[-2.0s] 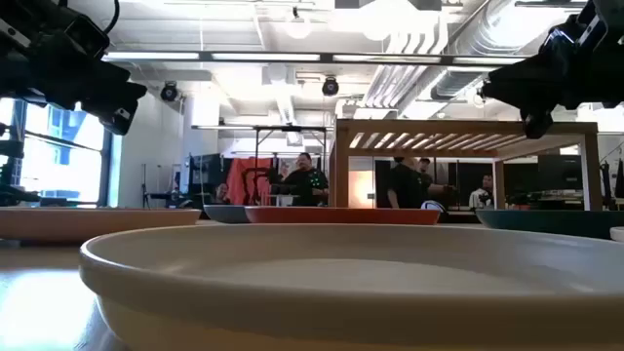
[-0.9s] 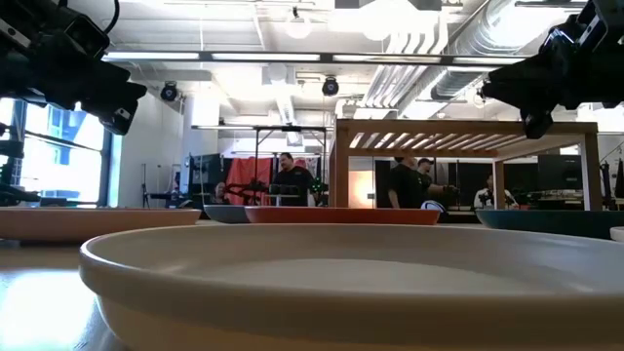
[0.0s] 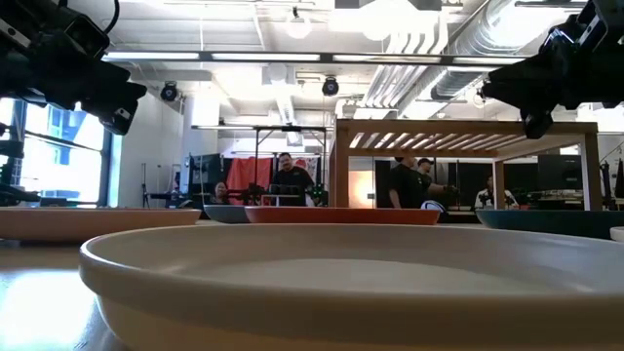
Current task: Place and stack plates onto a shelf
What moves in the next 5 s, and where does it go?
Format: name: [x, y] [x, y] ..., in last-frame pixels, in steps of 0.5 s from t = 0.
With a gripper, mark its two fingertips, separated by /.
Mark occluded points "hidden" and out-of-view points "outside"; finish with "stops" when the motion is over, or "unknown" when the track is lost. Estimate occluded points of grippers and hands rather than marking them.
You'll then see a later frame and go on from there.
robot's left gripper: [144, 90]/[130, 77] [148, 92]/[135, 80] [148, 94]/[137, 79] [154, 95]/[147, 78] [154, 97]/[150, 77] [156, 97]/[151, 79] [170, 95]/[168, 77] [165, 2]/outside outside outside outside
robot's right gripper: [488, 80]/[483, 90] [488, 80]/[483, 90] [488, 80]/[483, 90] [488, 80]/[483, 90] [488, 78]/[484, 90] [488, 78]/[484, 90] [485, 52]/[481, 65] outside outside outside outside

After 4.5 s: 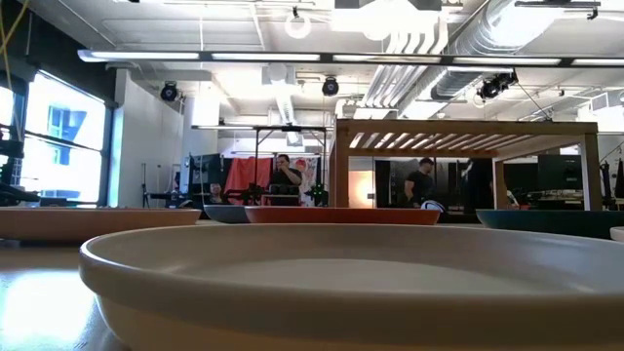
red plate: [342, 216] [342, 216] [342, 216] [342, 216] [342, 216] [342, 216] [342, 216] [342, 216] [343, 216] [342, 205] [335, 175]
robot's left gripper: outside outside [193, 23]/[195, 12] [200, 33]/[203, 22] [199, 35]/[204, 22] [205, 45]/[210, 33] [207, 51]/[213, 39] stops
robot's right gripper: outside outside [377, 14]/[377, 29] [394, 32]/[388, 50] [417, 62]/[403, 73] [418, 145]/[402, 149] [418, 211]/[402, 210] [416, 233]/[401, 229] [413, 232]/[407, 230] [402, 212]/[402, 212] [398, 158]/[398, 158]

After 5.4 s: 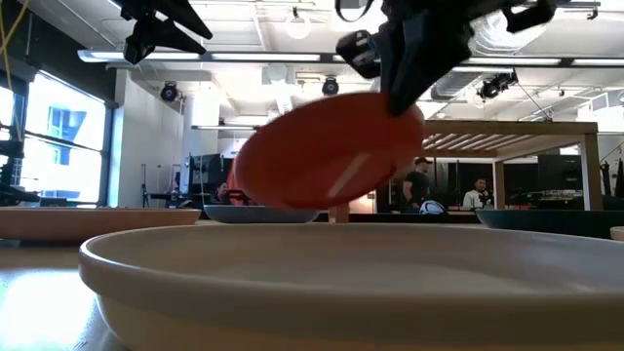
red plate: [330, 151] [317, 83] [337, 54] [401, 53] [471, 58] [495, 96] [499, 112] [494, 116] stops
robot's left gripper: [207, 51]/[213, 39] [207, 51]/[213, 39] [207, 51]/[212, 39] [207, 51]/[212, 39] [208, 52]/[213, 41] [209, 59]/[214, 50] [209, 62]/[214, 53] [209, 62]/[214, 53] [209, 62]/[214, 53] [207, 62]/[211, 52] [204, 72]/[209, 57]
robot's right gripper: [390, 113]/[390, 113] [367, 36]/[367, 36] [360, 33]/[360, 33] [404, 33]/[404, 33] [449, 45]/[449, 45] [464, 95]/[464, 95] [465, 116]/[465, 116] [460, 123]/[460, 123] [456, 123]/[460, 122] [438, 101]/[444, 101] [417, 66]/[423, 73]

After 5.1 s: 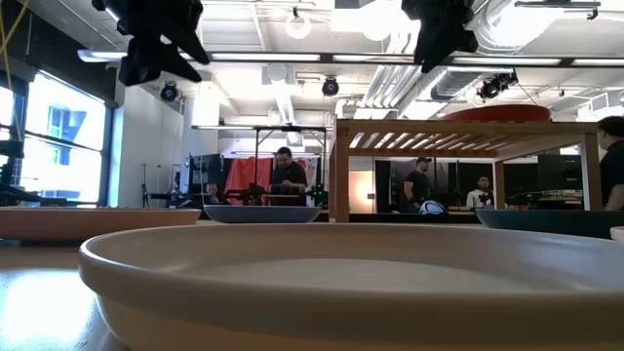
pink plate: [90, 224] [90, 224] [90, 224] [90, 224] [96, 208] [97, 216] [99, 215] [101, 214] [135, 190] [195, 140] [255, 85]
robot's left gripper: [202, 81]/[208, 67] [186, 144]/[197, 132] [194, 184]/[208, 175] [184, 211]/[199, 205] [171, 238]/[186, 234] [181, 229]/[190, 226] [166, 232]/[173, 230] [168, 226]/[168, 225] [178, 161]/[178, 161] [202, 82]/[202, 82] [233, 24]/[233, 24]
robot's right gripper: [417, 64]/[422, 72] [417, 64]/[422, 71] [417, 64]/[422, 71] [417, 65]/[422, 72] [417, 65]/[422, 72] [417, 65]/[422, 72] [417, 65]/[422, 72] [417, 65]/[422, 72] [417, 64]/[421, 71] [415, 28]/[410, 39] outside

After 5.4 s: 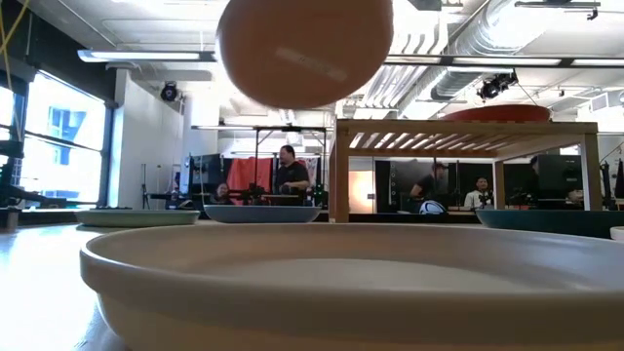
pink plate: [304, 41] [321, 18] [331, 6] [337, 5] [350, 12] [359, 22] [378, 30] [397, 32] [435, 12] [471, 30] [496, 72]
robot's left gripper: outside outside outside outside outside outside outside outside [263, 31]/[261, 23] [247, 54]/[246, 50] [243, 64]/[242, 61]
robot's right gripper: outside outside outside outside outside outside outside outside outside [451, 21]/[451, 21] [466, 71]/[466, 71]

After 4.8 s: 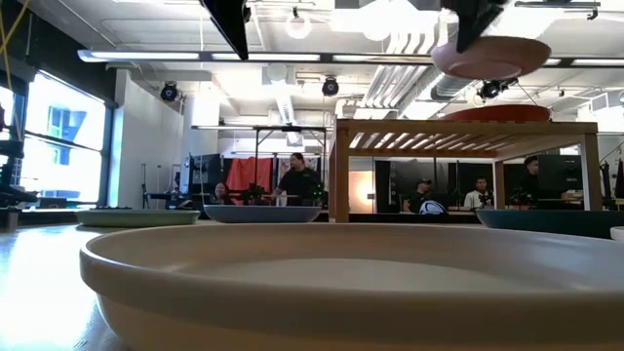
pink plate: [490, 59] [494, 84] [494, 96] [494, 101] [492, 104] [491, 108] stops
robot's left gripper: [246, 61]/[245, 57] [240, 67]/[239, 64] [240, 67]/[239, 64] [240, 67]/[239, 64] [240, 66]/[239, 64] [240, 66]/[239, 64] [237, 67]/[236, 64] [222, 96]/[220, 94] [223, 145]/[219, 146] [234, 175]/[229, 177] [234, 194]/[227, 196]
robot's right gripper: [461, 55]/[461, 55] [456, 85]/[456, 85] [458, 95]/[458, 95] [459, 100]/[459, 100] [457, 100]/[460, 99] [448, 88]/[453, 88] [458, 104]/[463, 104] [424, 52]/[429, 55] [408, 9]/[412, 15] [410, 3]/[414, 10] [410, 4]/[414, 10]

